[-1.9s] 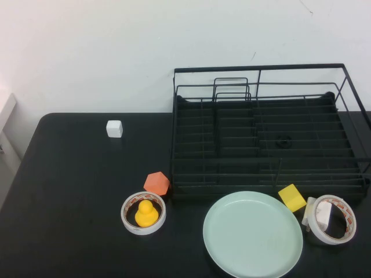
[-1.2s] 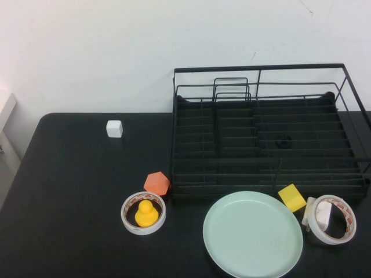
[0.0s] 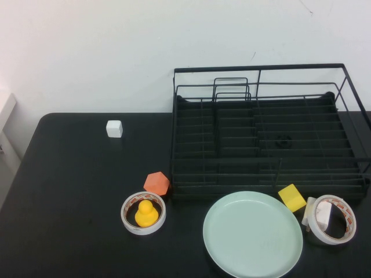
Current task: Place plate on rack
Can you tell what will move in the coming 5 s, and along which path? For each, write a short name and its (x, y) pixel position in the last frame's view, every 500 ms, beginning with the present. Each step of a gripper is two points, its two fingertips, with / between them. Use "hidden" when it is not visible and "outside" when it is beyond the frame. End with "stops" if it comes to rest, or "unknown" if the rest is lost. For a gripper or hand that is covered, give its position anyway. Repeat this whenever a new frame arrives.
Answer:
pale green plate: (253, 235) (253, 235) (253, 235) (253, 235) (253, 235) (253, 235) (253, 235) (253, 235) (253, 235) (250, 237) (243, 243)
yellow cube: (292, 198) (292, 198) (292, 198) (292, 198) (292, 198) (292, 198) (292, 198) (292, 198) (292, 198) (291, 200) (285, 208)
robot's left gripper: outside outside (24, 234)/(25, 234) (89, 276)/outside (178, 245)/(187, 265) (227, 251)/(234, 267) (254, 268)/outside (256, 269)/outside (266, 273)/outside outside outside

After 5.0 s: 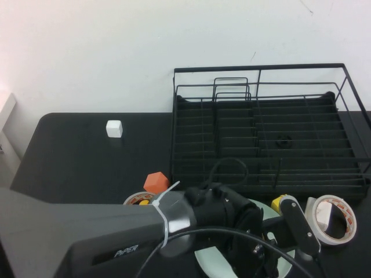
pale green plate: (243, 243) (244, 243) (244, 243) (244, 244) (244, 244) (244, 244) (244, 244) (244, 244) (252, 244) (264, 237) (281, 224)
robot's left gripper: outside outside outside (208, 248)/(226, 253) (172, 209)/(188, 209) (183, 229)/(198, 228) (196, 228)/(210, 227) (199, 237)/(211, 237) (210, 235)/(211, 235) (216, 230)/(216, 230) (238, 207)/(239, 207)

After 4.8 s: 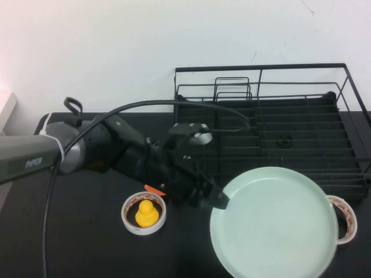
pale green plate: (274, 227) (292, 218) (310, 210) (313, 143) (300, 78) (272, 56) (252, 60) (248, 78) (242, 91) (232, 104) (232, 104)
robot's left gripper: (225, 204)/(226, 204) (250, 202)/(251, 203) (248, 195)/(248, 196) (186, 187)/(191, 189) (96, 102)/(96, 102) (31, 146)/(31, 146) (44, 180)/(44, 180) (56, 192)/(56, 192) (52, 187)/(52, 187) (55, 190)/(55, 190) (57, 193)/(57, 193)
robot's right gripper: outside (361, 249)/outside (336, 195)/(340, 192) (342, 125)/(346, 120) (323, 46)/(326, 40) (285, 26)/(286, 19) (261, 37)/(263, 31) (259, 59)/(261, 54) (256, 71)/(258, 65) (251, 65)/(260, 50) (290, 10)/(293, 1)

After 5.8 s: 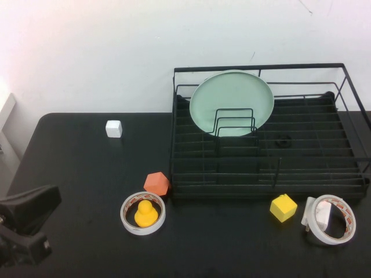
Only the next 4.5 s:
robot's left gripper: (58, 193)/(58, 193) (58, 193)/(58, 193) (59, 194)/(59, 194) (59, 194)/(59, 194) (63, 199)/(63, 199) (64, 199)/(64, 199) (64, 199)/(64, 199) (18, 215)/(18, 215) outside outside

